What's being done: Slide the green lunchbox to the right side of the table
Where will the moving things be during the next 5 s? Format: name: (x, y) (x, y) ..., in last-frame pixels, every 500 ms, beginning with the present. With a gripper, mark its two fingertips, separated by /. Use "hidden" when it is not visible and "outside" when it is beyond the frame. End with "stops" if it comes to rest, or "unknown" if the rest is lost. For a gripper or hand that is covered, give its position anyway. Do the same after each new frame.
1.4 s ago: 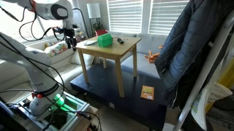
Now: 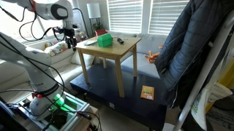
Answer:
green lunchbox: (105, 40) (105, 40) (105, 40) (105, 40) (105, 40) (105, 40) (105, 40) (105, 40) (105, 40) (106, 40) (110, 40)
gripper: (75, 51)/(70, 49) (79, 44)/(73, 42) (84, 37)/(79, 35) (90, 36)/(88, 34) (90, 36)/(89, 34) (93, 37)/(94, 35) (94, 39)/(98, 36) (97, 40)/(103, 37) (99, 42)/(104, 40) (101, 42)/(105, 40) (104, 42)/(107, 40)

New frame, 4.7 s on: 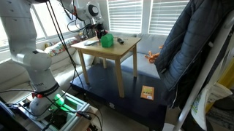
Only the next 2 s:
green lunchbox: (107, 40) (112, 40) (117, 40) stops
gripper: (102, 42)/(106, 40) (107, 42)/(109, 40) (113, 44)/(112, 42) (114, 44)/(112, 42) (107, 39)/(104, 37)

